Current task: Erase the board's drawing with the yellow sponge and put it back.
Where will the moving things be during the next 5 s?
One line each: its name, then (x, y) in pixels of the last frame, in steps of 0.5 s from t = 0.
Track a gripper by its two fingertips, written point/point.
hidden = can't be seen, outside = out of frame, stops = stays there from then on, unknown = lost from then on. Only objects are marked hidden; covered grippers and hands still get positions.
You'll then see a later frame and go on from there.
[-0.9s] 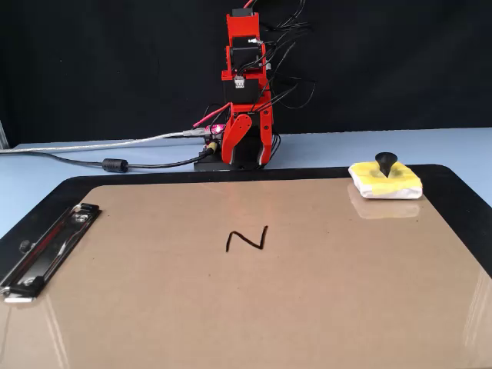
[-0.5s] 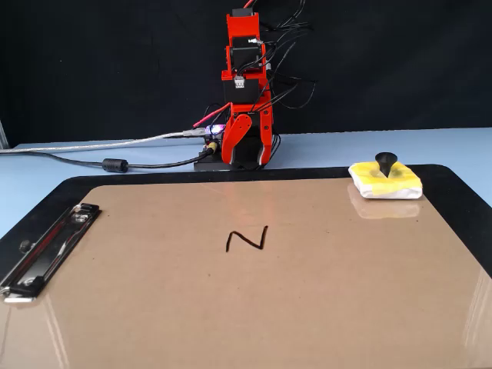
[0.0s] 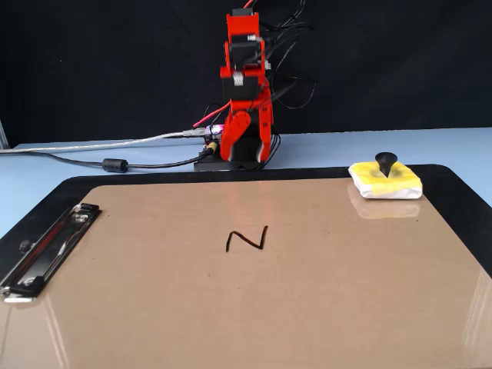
yellow sponge with black knob: (385, 178) (385, 178) (386, 179) (387, 179) (324, 181) (246, 183) (228, 225) (232, 233) (243, 218) (270, 208) (263, 201)
red robot gripper: (228, 159)/(261, 160) (322, 159)/(352, 148) (353, 168)/(374, 158) (384, 176)/(395, 167) (320, 179)/(336, 174) (233, 180)/(257, 180) (212, 223)/(238, 224) (217, 231)/(241, 233) (229, 216)/(251, 217) (259, 209)/(281, 208) (256, 204)/(272, 203)

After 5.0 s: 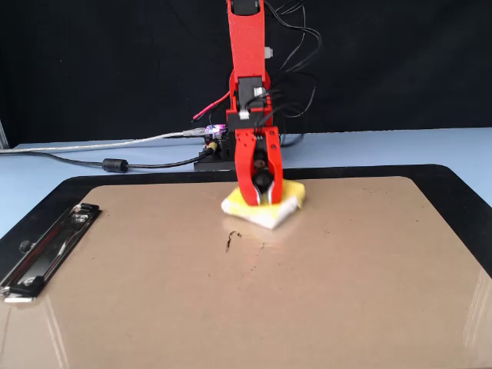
yellow sponge with black knob: (263, 201) (208, 241) (219, 245) (238, 247) (275, 231) (340, 190) (384, 173) (386, 184) stops
red robot gripper: (256, 204)/(272, 203) (190, 244)/(206, 245) (204, 246)/(221, 247) (227, 248)/(244, 249) (273, 231)/(291, 230) (349, 192)/(362, 186) (399, 175)/(410, 166) (368, 178)/(385, 169) (280, 161)/(308, 158) (231, 156)/(264, 156) (227, 158)/(259, 159)

